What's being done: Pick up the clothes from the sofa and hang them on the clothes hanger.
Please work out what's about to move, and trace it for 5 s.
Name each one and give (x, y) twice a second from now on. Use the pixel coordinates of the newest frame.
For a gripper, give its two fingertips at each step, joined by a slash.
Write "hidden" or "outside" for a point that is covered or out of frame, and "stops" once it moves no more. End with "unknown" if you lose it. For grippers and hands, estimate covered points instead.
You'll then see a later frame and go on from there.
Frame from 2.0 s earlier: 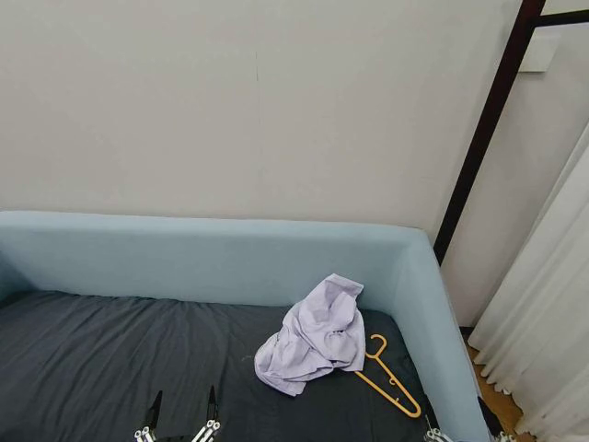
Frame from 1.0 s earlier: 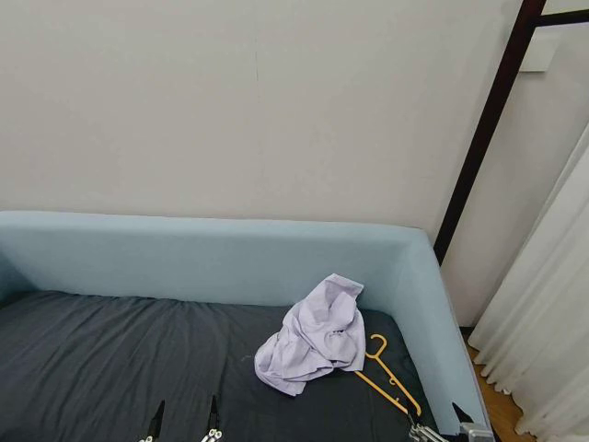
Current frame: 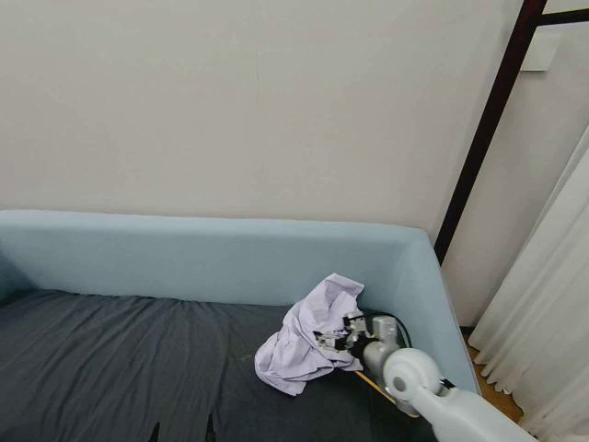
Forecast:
lavender shirt: (314, 338) (314, 338) (314, 338) (314, 338) (310, 335) (293, 306) (249, 291) (209, 315) (220, 337) (231, 358) (237, 371)
robot's left gripper: (159, 426)/(208, 418) (142, 440)/(192, 428) (137, 440)/(188, 426) (141, 440)/(191, 426) (143, 440)/(192, 425) (141, 440)/(191, 424) (133, 440)/(183, 422) outside/(185, 432) outside outside outside
robot's right gripper: (344, 329)/(316, 331) (305, 346)/(279, 349) (302, 350)/(285, 351) (300, 348)/(297, 349) (293, 322)/(293, 322) (279, 252)/(279, 252) (218, 130)/(218, 130) (281, 233)/(281, 233) (319, 303)/(319, 302) (322, 306)/(314, 306) (348, 314)/(326, 317)

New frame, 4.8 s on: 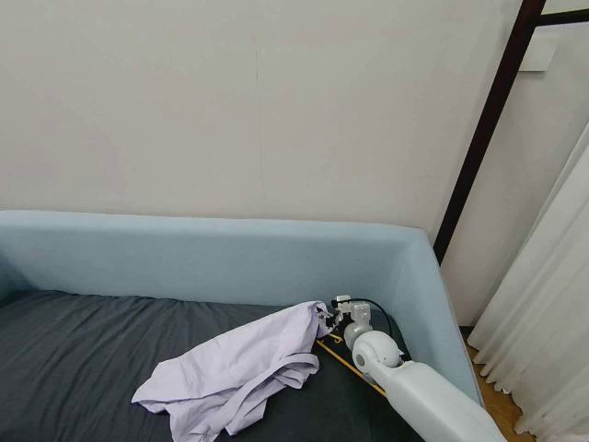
robot's left gripper: outside outside outside outside outside outside (148, 435)/(191, 433) (170, 425)/(210, 425) (209, 396)/(246, 399) (221, 395)/(255, 402) (223, 399)/(257, 406)
robot's right gripper: (336, 306)/(319, 308) (353, 358)/(327, 367) (337, 363)/(313, 374) (329, 359)/(309, 368) (320, 364)/(313, 368) (314, 357)/(314, 357) (302, 327)/(302, 327) (292, 292)/(292, 292) (282, 287)/(282, 287) (280, 285)/(280, 285) (277, 289)/(276, 289)

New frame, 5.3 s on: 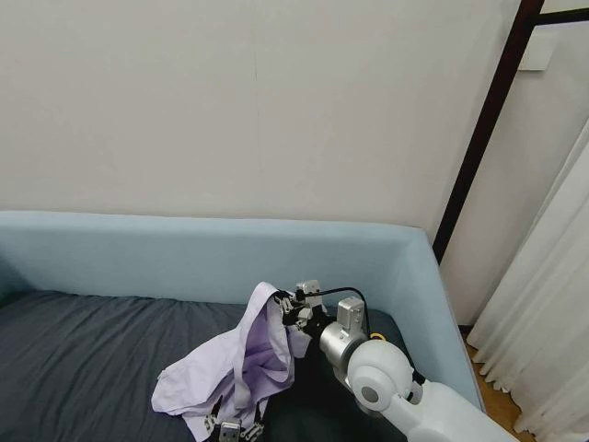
lavender shirt: (236, 369) (236, 369) (236, 370) (247, 336) (258, 301) (260, 278) (246, 272) (267, 290) (311, 324) (278, 362) (267, 378)
robot's left gripper: (223, 398)/(256, 403) (235, 399)/(255, 401) (239, 399)/(240, 399) (213, 371)/(213, 371) (209, 302)/(209, 302) (157, 207)/(157, 207) (167, 190)/(167, 190) (200, 173)/(200, 173) (198, 196)/(198, 196) (190, 264)/(190, 264) (248, 275)/(249, 275)
robot's right gripper: (274, 290)/(274, 290) (274, 291)/(274, 291) (278, 293)/(278, 293) (300, 278)/(300, 278) (317, 241)/(317, 241) (311, 162)/(311, 162) (318, 168)/(318, 168) (371, 192)/(371, 192) (389, 209)/(388, 209) (315, 268)/(315, 268) (351, 289)/(351, 289)

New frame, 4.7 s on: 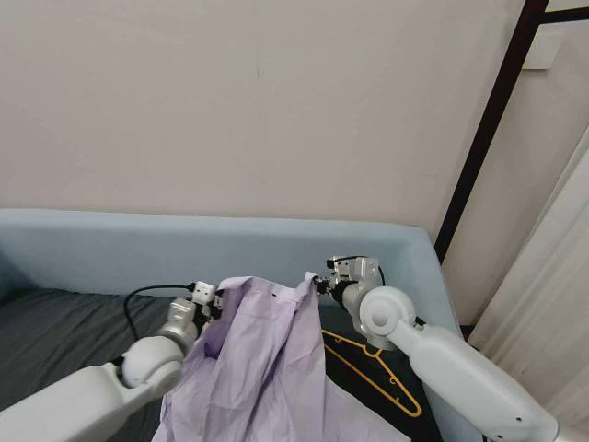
lavender shirt: (265, 378) (268, 379) (271, 380) (276, 381) stops
orange clothes hanger: (367, 368) (367, 368) (367, 368) (367, 368) (367, 368) (367, 368) (367, 368) (368, 368) (372, 356) (371, 314) (375, 302)
robot's left gripper: (220, 287)/(220, 287) (246, 279)/(246, 279) (230, 295)/(230, 295) (232, 304)/(232, 304) (236, 306)/(236, 306) (237, 307)/(238, 307) (237, 307)/(237, 307) (239, 307)/(239, 307) (237, 307)/(237, 307) (234, 308)/(234, 308) (238, 304)/(238, 304)
robot's right gripper: (315, 277)/(315, 277) (351, 288)/(351, 288) (334, 300)/(334, 300) (337, 310)/(332, 310) (367, 327)/(346, 331) (401, 356)/(377, 363) (393, 359)/(377, 364) (384, 363)/(382, 364) (387, 352)/(386, 352) (390, 321)/(389, 321) (391, 292)/(390, 293)

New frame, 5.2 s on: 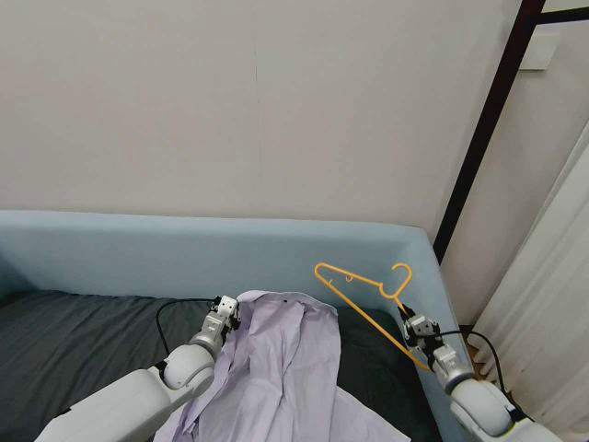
lavender shirt: (275, 381) (275, 381) (275, 381) (276, 380) (280, 380) (281, 378) (281, 376) (282, 373) (282, 368) (282, 364) (278, 364)
orange clothes hanger: (378, 306) (357, 313) (336, 321) (320, 324) (326, 314) (318, 314) (311, 314) (312, 303) (319, 284) (320, 271) (311, 268)
robot's left gripper: (237, 301)/(237, 301) (236, 294)/(236, 294) (243, 298)/(243, 298) (242, 297)/(242, 297) (265, 294)/(265, 294) (281, 290)/(281, 290) (298, 295)/(298, 295) (306, 304)/(306, 304) (290, 302)/(302, 307) (231, 296)/(262, 315) (196, 241)/(223, 266)
robot's right gripper: (402, 305)/(400, 306) (388, 333)/(387, 334) (358, 336)/(357, 337) (349, 325)/(348, 326) (349, 313)/(348, 314) (344, 313)/(343, 314) (336, 307)/(335, 309) (333, 303)/(332, 304) (339, 272)/(338, 273) (345, 263)/(344, 264) (318, 258)/(317, 259)

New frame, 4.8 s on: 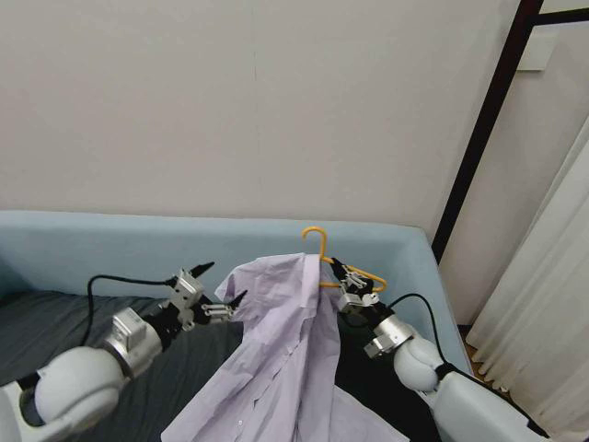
lavender shirt: (281, 364) (274, 364) (275, 364) (275, 364) (275, 364) (274, 366) (273, 366) (265, 374) (258, 383) (255, 385) (252, 385)
orange clothes hanger: (317, 269) (303, 268) (308, 268) (309, 266) (308, 266) (303, 270) (293, 268) (257, 289) (229, 309) (222, 314) (219, 315)
robot's left gripper: (215, 270)/(246, 295) (228, 234)/(249, 259) (268, 235)/(276, 264) (286, 253)/(290, 276) (287, 266)/(288, 272) (284, 275)/(284, 276) (275, 273)/(275, 273) (242, 293)/(242, 293) (214, 319)/(214, 319) (204, 319)/(204, 319) (201, 320)/(201, 321)
robot's right gripper: (337, 262)/(336, 263) (322, 260)/(321, 262) (327, 260)/(326, 261) (329, 257)/(329, 258) (327, 259)/(326, 260) (322, 262)/(322, 263) (334, 266)/(326, 276) (363, 317)/(342, 343) (350, 325)/(332, 348) (337, 349)/(324, 375) (326, 355)/(313, 376)

